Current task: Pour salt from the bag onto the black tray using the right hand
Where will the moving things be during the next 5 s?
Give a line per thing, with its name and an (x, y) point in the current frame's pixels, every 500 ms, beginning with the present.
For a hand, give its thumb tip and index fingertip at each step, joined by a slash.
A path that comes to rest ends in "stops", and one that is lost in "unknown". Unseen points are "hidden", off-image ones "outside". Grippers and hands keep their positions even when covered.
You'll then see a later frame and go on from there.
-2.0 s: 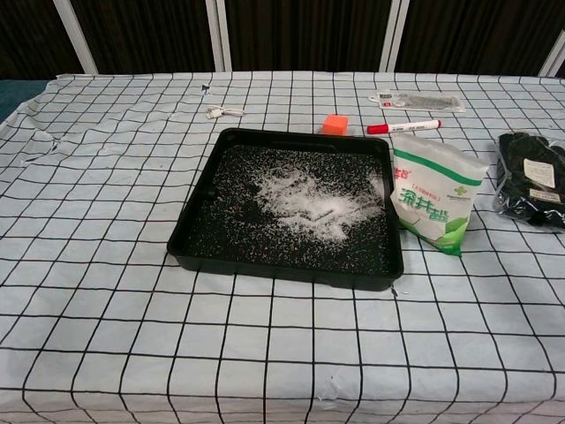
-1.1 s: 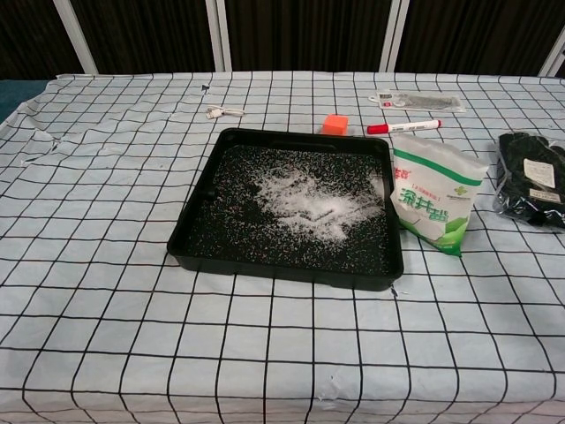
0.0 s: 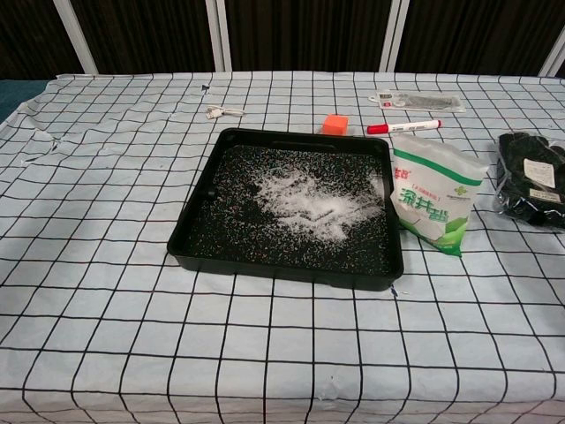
white and green salt bag: (436, 193) (436, 193) (436, 193) (436, 193) (439, 190) (449, 181) (454, 172) (461, 141) (447, 120) (422, 119) (407, 121)
right five-fingered robot hand: outside (460, 246)/(466, 180) (438, 241)/(453, 184) (415, 229)/(438, 184) (410, 220)/(434, 181) (413, 210)/(435, 186) (418, 198)/(439, 177) (431, 173)/(444, 146) (433, 161)/(430, 126) (420, 163)/(409, 129) (412, 162)/(396, 130)

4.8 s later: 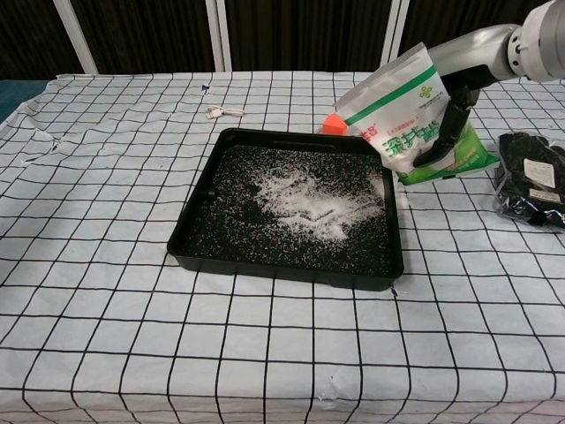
white and green salt bag: (411, 121) (402, 120) (399, 126) (397, 131) (399, 135) (399, 140) (399, 142) (402, 137) (402, 136) (395, 139) (371, 140)
right five-fingered robot hand: (413, 164)/(400, 131) (411, 159)/(391, 128) (410, 162)/(389, 131) (409, 165)/(387, 134) (411, 166)/(387, 138) (412, 166)/(387, 141) (410, 166)/(385, 142) (413, 159)/(388, 137) (413, 158)/(388, 137) (407, 163)/(382, 141) (383, 170)/(358, 145)

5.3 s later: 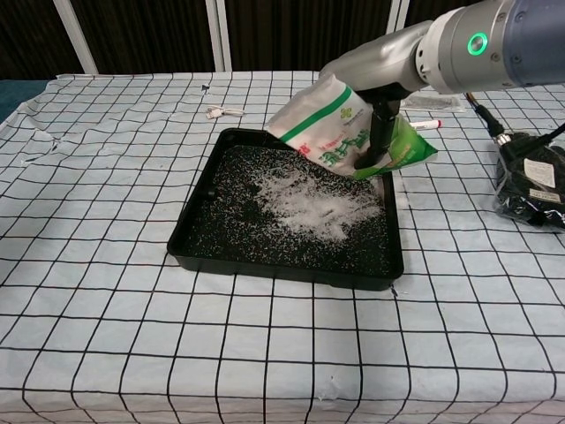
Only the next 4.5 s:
white and green salt bag: (348, 130) (334, 115) (357, 104) (413, 92) (483, 106) (469, 155) (447, 166) (430, 178) stops
right five-fingered robot hand: (355, 166)/(335, 137) (328, 158)/(319, 123) (337, 144)/(340, 110) (387, 124)/(398, 96) (451, 133)/(467, 110) (439, 177)/(456, 157) (419, 186)/(435, 165) (404, 197)/(422, 168) (406, 210)/(427, 149) (428, 207)/(439, 131)

